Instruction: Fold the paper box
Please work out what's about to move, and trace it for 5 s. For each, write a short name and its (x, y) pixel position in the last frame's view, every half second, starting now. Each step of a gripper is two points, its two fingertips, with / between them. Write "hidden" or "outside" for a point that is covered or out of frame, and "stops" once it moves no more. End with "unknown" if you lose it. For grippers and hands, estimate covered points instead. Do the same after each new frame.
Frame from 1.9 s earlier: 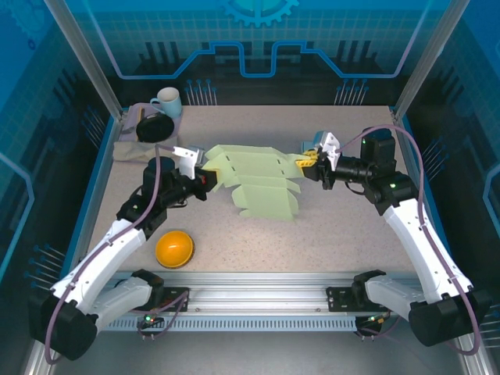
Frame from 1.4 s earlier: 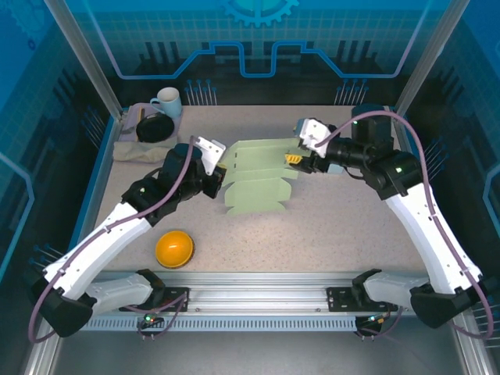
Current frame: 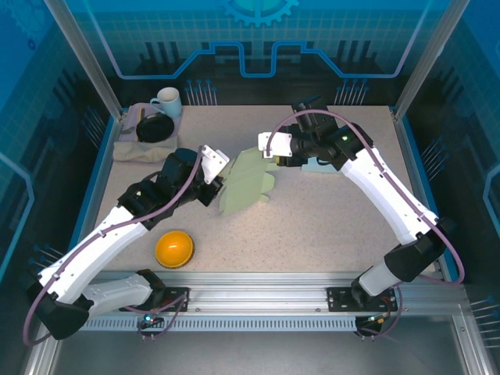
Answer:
light green paper box: (248, 177) (250, 179) (251, 178) (267, 205) (280, 216) (279, 212) (273, 205) (272, 197) (268, 198) stops
robot's left gripper: (219, 175)/(219, 175) (220, 175)/(220, 176) (208, 166)/(224, 178) (186, 152)/(207, 161) (225, 162)/(242, 173) (242, 169)/(256, 180) (239, 163)/(256, 169) (225, 193)/(239, 195) (233, 190)/(251, 190) (229, 187)/(248, 185) (243, 189)/(261, 187)
robot's right gripper: (278, 156)/(277, 139) (276, 152)/(276, 144) (283, 154)/(283, 154) (306, 180)/(306, 180) (294, 178)/(294, 178) (296, 175)/(296, 175) (297, 175)/(297, 175) (299, 169)/(299, 169) (296, 173)/(296, 173) stops

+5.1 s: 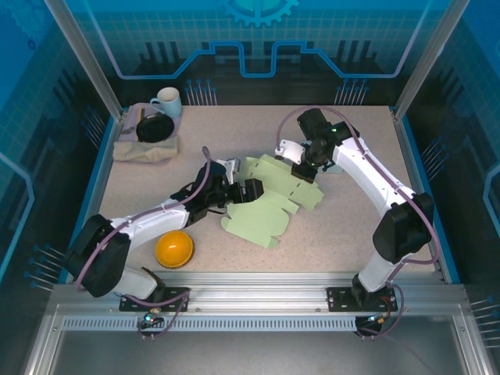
light green paper box: (266, 197) (266, 198) (270, 206) (274, 215) (280, 221) (278, 211) (275, 205) (276, 206) (273, 200) stops
robot's left gripper: (245, 190)/(263, 187) (246, 190)/(264, 187) (215, 176)/(234, 177) (200, 186)/(221, 185) (212, 199)/(230, 198) (222, 204)/(236, 205) (216, 200)/(230, 201) (219, 202)/(230, 204) (226, 200)/(237, 202) (228, 198)/(240, 200) (233, 194)/(244, 197)
robot's right gripper: (295, 173)/(295, 173) (296, 177)/(296, 177) (296, 179)/(296, 179) (292, 181)/(292, 181) (287, 181)/(287, 181) (282, 175)/(282, 175) (277, 174)/(277, 174) (279, 177)/(279, 177) (276, 170)/(276, 170) stops

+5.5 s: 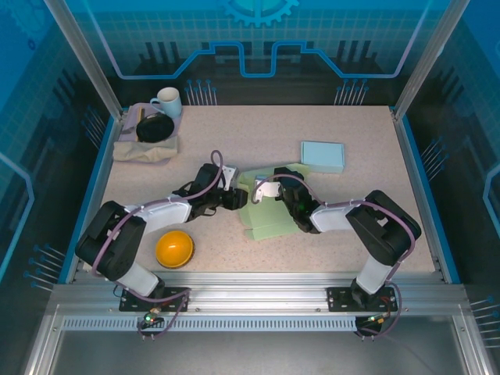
light green paper box: (273, 199) (273, 200) (272, 199) (271, 199) (268, 199) (266, 198) (264, 198) (261, 197) (259, 197) stops
robot's left gripper: (235, 193)/(246, 196) (240, 197)/(251, 200) (240, 193)/(252, 196) (240, 189)/(250, 192) (236, 184)/(238, 184) (233, 185)/(237, 185) (230, 187)/(241, 188) (224, 187)/(239, 190) (232, 190)/(243, 192) (236, 185)/(238, 185) (233, 184)/(235, 184)

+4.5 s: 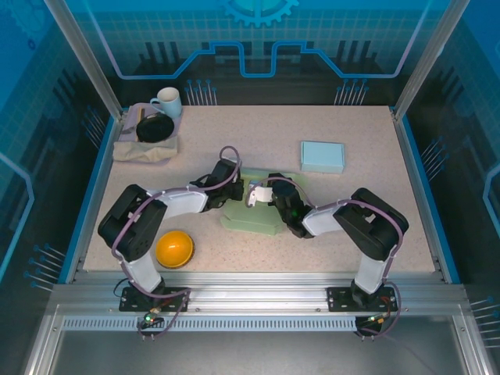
light green paper box: (257, 197) (257, 197) (256, 196) (255, 196) (257, 198) (253, 196) (251, 191) stops
robot's left gripper: (236, 185)/(238, 185) (233, 184)/(235, 184) (232, 184)/(239, 185) (231, 178)/(240, 179) (232, 186)/(240, 188) (235, 183)/(236, 183) (229, 177)/(230, 177) (224, 176)/(225, 176) (221, 172)/(222, 172) (223, 173)/(224, 173) (224, 180)/(225, 180)
robot's right gripper: (271, 175)/(271, 175) (269, 175)/(269, 175) (271, 177)/(271, 177) (273, 179)/(273, 179) (272, 178)/(272, 178) (272, 180)/(273, 177) (274, 176)/(282, 164) (290, 164)/(308, 157) (272, 167)/(289, 170) (261, 162)/(275, 166) (260, 167)/(274, 172)

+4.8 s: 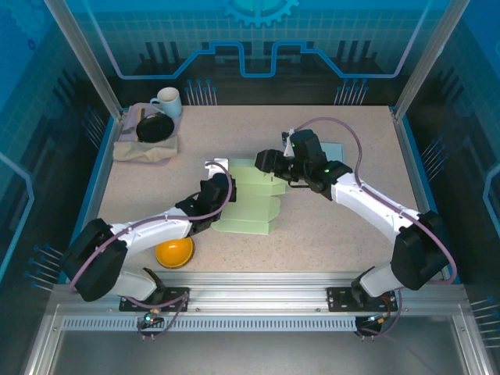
robot's left gripper: (224, 176)/(225, 176) (224, 182)/(225, 182) (224, 182)/(225, 182) (225, 183)/(227, 182) (228, 182)/(229, 182) (227, 185)/(228, 185) (223, 184)/(224, 184) (224, 184)/(225, 184) (227, 183)/(228, 183) (229, 185)/(230, 185) (231, 184)/(233, 184)
robot's right gripper: (257, 161)/(270, 166) (273, 174)/(288, 177) (271, 186)/(286, 188) (275, 187)/(290, 189) (262, 184)/(276, 185) (256, 192)/(270, 193) (293, 174)/(310, 169) (303, 186)/(318, 176) (291, 188)/(304, 177) (282, 192)/(293, 181) (272, 194)/(283, 184)

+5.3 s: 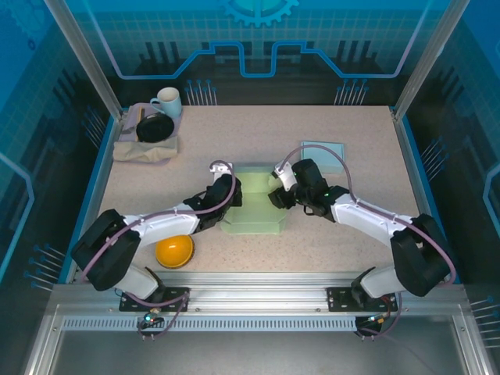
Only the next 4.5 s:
light green paper box: (253, 198) (255, 199) (260, 197) (265, 195) (266, 196) (264, 199) (263, 201) (258, 206) (251, 211) (251, 211)
robot's left gripper: (231, 185)/(232, 185) (231, 187)/(232, 187) (232, 189)/(233, 189) (234, 188)/(235, 188) (235, 189)/(236, 189) (232, 186)/(233, 186) (260, 180)/(261, 180) (257, 190)/(257, 191) (256, 195)/(255, 197) (260, 190)/(256, 199)
robot's right gripper: (272, 194)/(282, 186) (269, 190)/(278, 184) (272, 188)/(278, 184) (280, 179)/(285, 177) (281, 179)/(289, 177) (274, 180)/(291, 175) (310, 171)/(331, 167) (322, 183)/(343, 180) (325, 187)/(347, 186) (327, 191)/(349, 190)

